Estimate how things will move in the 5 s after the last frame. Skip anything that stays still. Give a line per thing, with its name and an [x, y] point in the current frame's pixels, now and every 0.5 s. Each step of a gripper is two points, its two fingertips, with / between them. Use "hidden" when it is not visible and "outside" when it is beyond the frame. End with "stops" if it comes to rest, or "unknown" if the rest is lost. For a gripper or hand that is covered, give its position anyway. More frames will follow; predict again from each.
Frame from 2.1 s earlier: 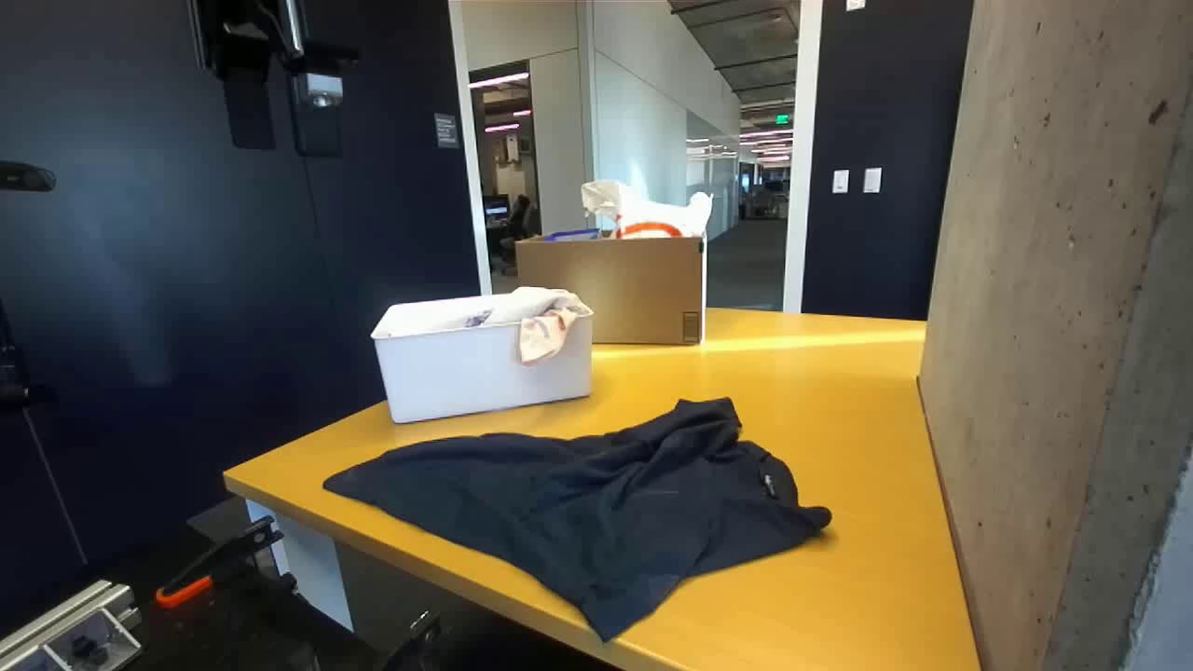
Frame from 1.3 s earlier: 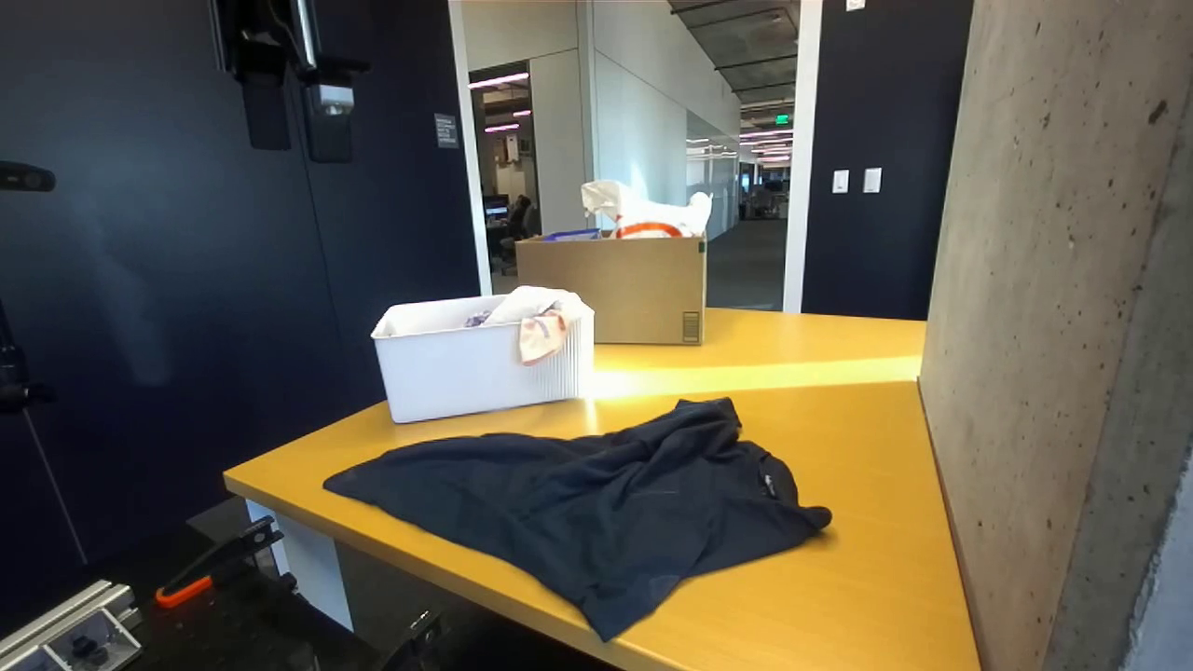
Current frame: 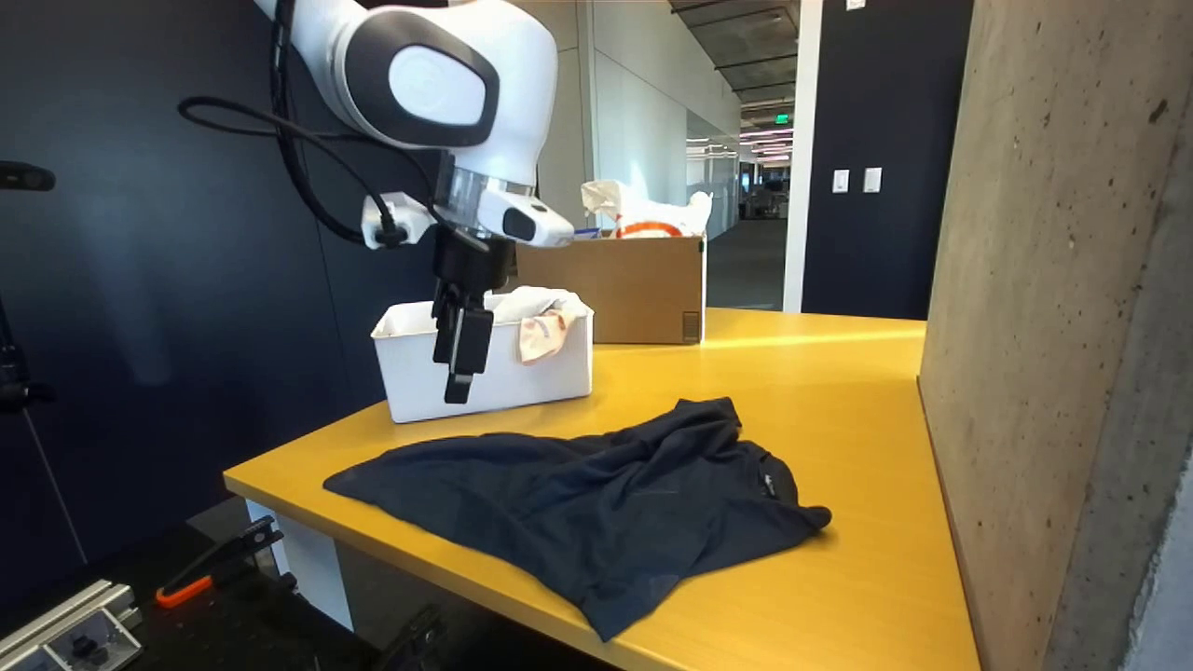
dark navy shirt: [604, 501] [604, 501] [604, 501] [604, 501] [605, 497] [601, 490] [593, 481] [600, 478] [634, 487] [643, 501] [645, 499]
gripper: [455, 400]/[443, 364] [462, 447]/[453, 416] [453, 474]/[448, 446] [466, 486]/[458, 458] [473, 477]/[468, 461] [458, 449]/[457, 448] [449, 388]/[448, 386] [547, 338]/[546, 337] [646, 373]/[645, 371] [679, 457]/[675, 450] [677, 436]/[659, 405]

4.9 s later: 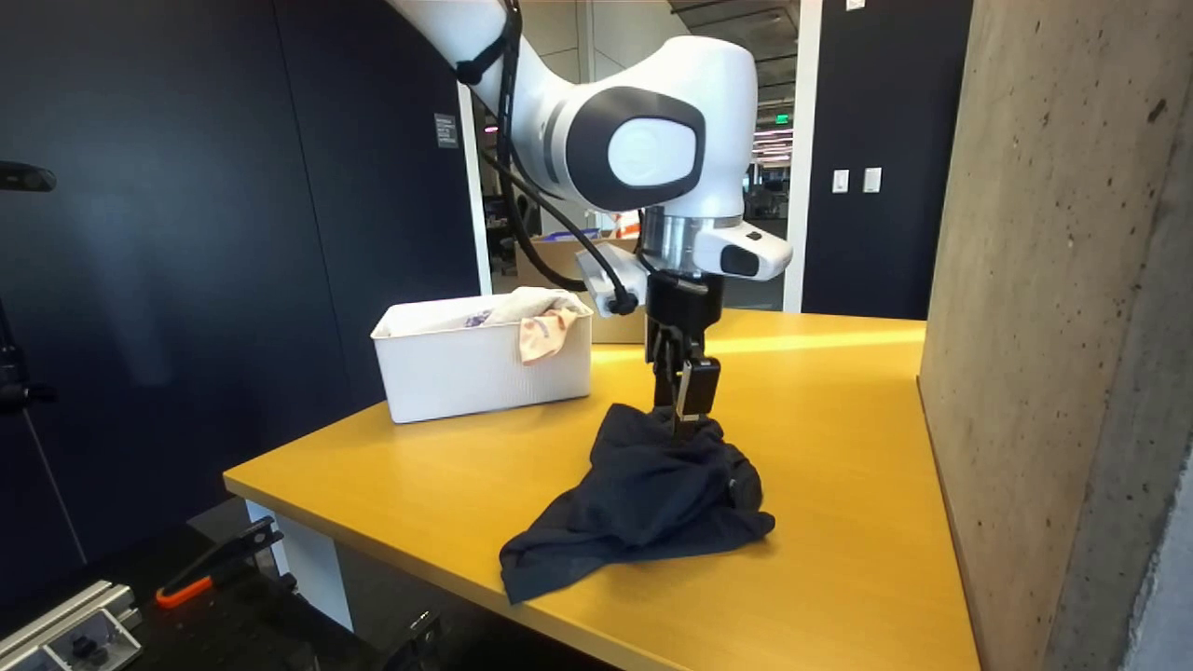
dark navy shirt: [645, 499] [649, 499] [648, 499] [646, 498] [645, 478] [658, 453] [679, 443] [712, 455] [723, 467] stops
gripper: [683, 439]/[665, 411] [602, 472]/[586, 427] [567, 536]/[553, 487] [562, 570]/[551, 529] [524, 530]/[521, 521] [549, 451]/[549, 451] [644, 388]/[644, 388] [709, 409]/[709, 409] [706, 458]/[706, 458] [718, 457]/[705, 448] [730, 446]/[694, 425]

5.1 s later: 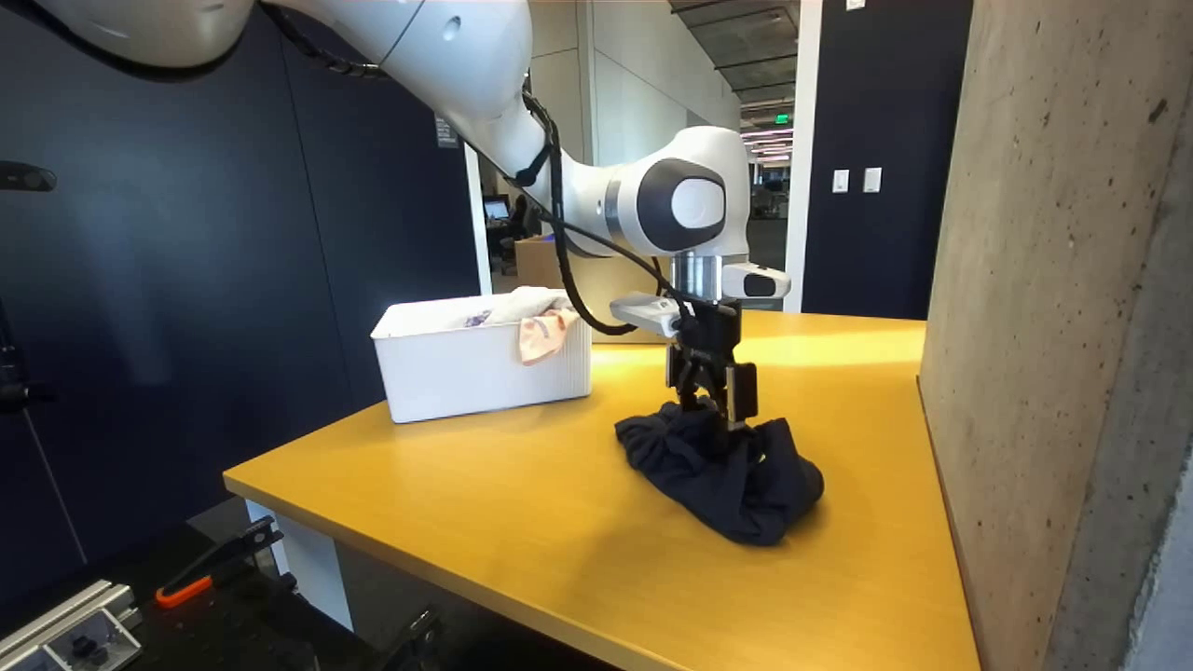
dark navy shirt: [723, 472] [726, 476] [731, 473] [731, 469] [724, 457] [715, 438] [674, 336] [589, 262] [504, 253] [449, 264] [448, 314]
gripper: [729, 449]/[690, 426] [720, 495]/[679, 465] [748, 500]/[702, 473] [744, 501]/[711, 483] [735, 490]/[724, 484] [718, 430]/[714, 429] [697, 276]/[693, 276] [593, 174]/[590, 175] [480, 163]/[477, 164] [448, 205]/[446, 205] [455, 294]/[452, 293]

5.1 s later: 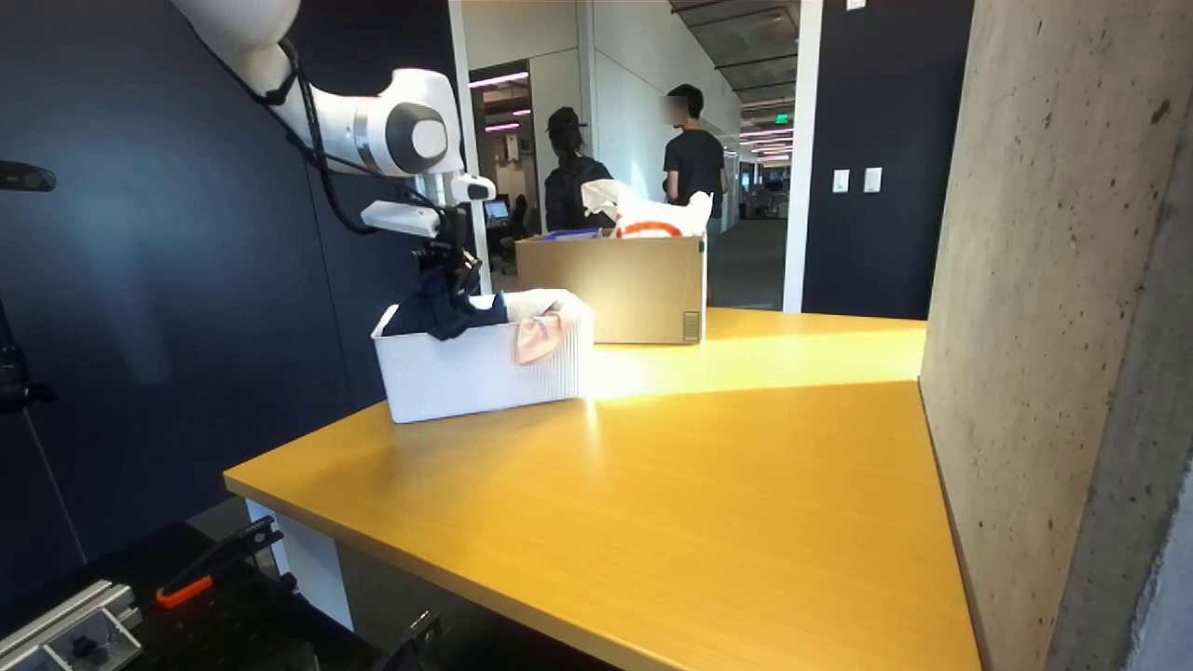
dark navy shirt: [447, 321] [457, 337] stops
gripper: [457, 306]/[454, 305] [463, 333]/[450, 330] [497, 280]/[464, 272] [553, 257]/[518, 241] [570, 297]/[538, 277] [566, 315]/[534, 294] [556, 312]/[524, 291] [550, 309]/[525, 293] [545, 318]/[538, 313] [539, 282]/[538, 281] [566, 193]/[565, 192]

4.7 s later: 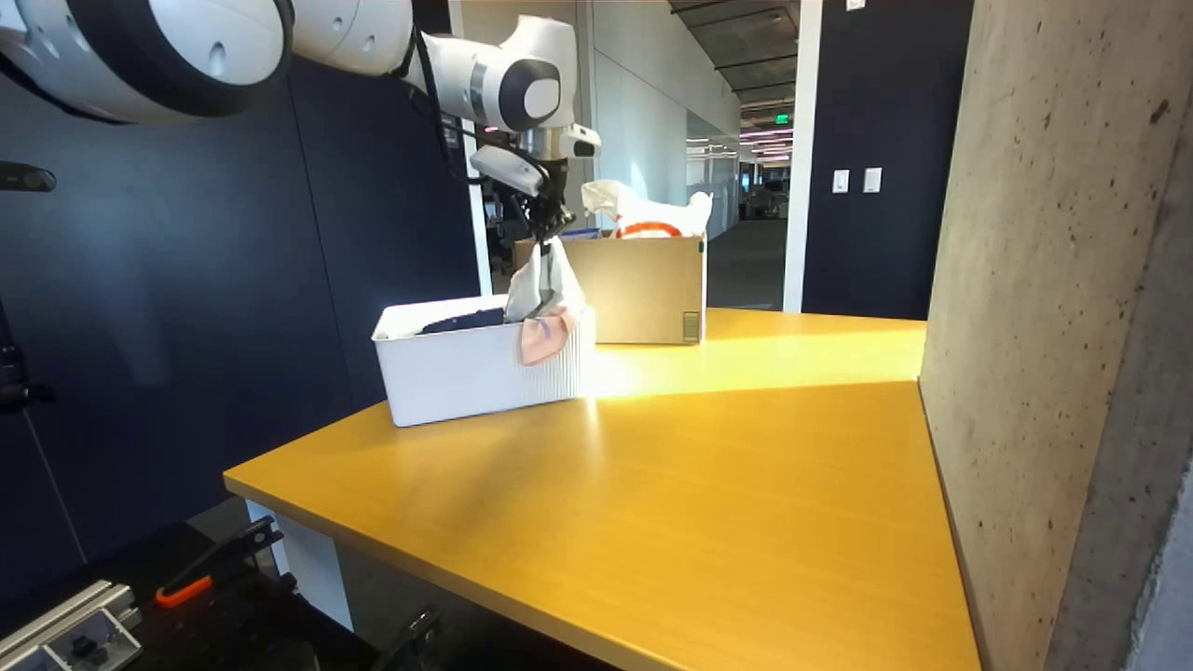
white towel: [544, 295] [552, 323] [560, 352] [565, 387] [541, 522] [590, 491] [613, 488] [613, 496] stops
gripper: [545, 254]/[544, 253] [580, 168]/[578, 167] [605, 170]/[603, 169] [560, 279]/[559, 279] [534, 426]/[534, 425] [608, 402]/[606, 401] [653, 392]/[643, 386] [675, 391]/[643, 374] [654, 481]/[622, 440] [647, 536]/[617, 480] [617, 544]/[588, 482]

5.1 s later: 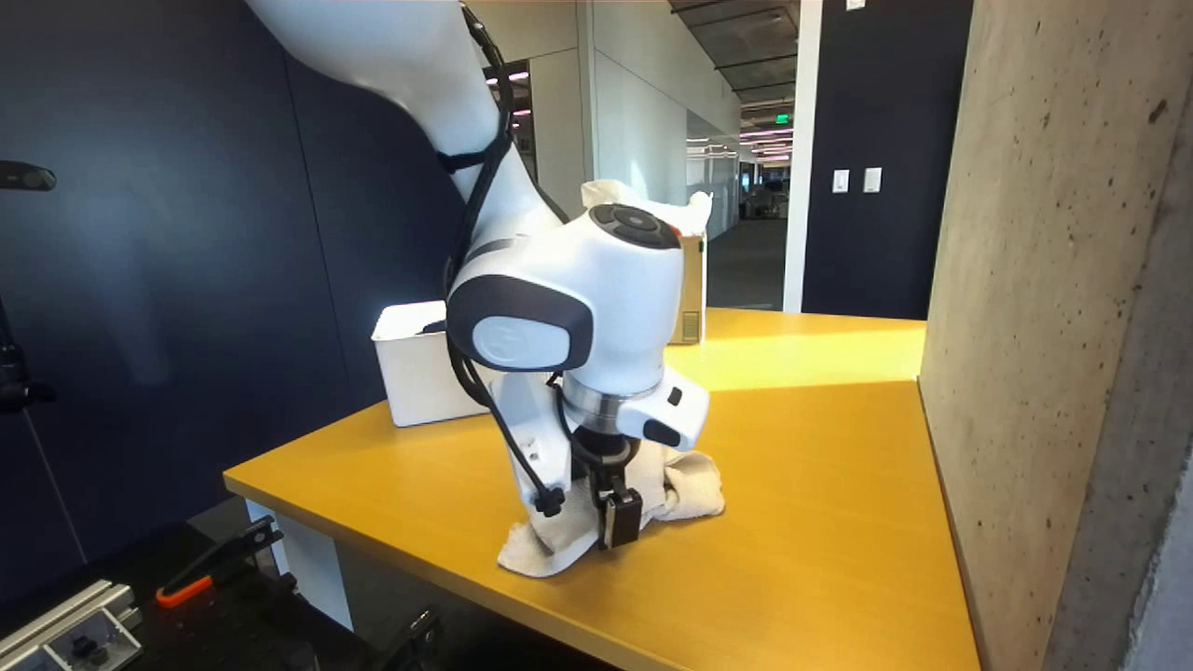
gripper: [607, 544]/[579, 481] [573, 518]/[541, 453] [595, 515]/[558, 451] [591, 527]/[555, 463] [581, 548]/[548, 481] [573, 541]/[542, 471] [562, 557]/[536, 481] [576, 570]/[554, 492] [588, 568]/[564, 496] [587, 560]/[561, 491] [585, 539]/[556, 473]

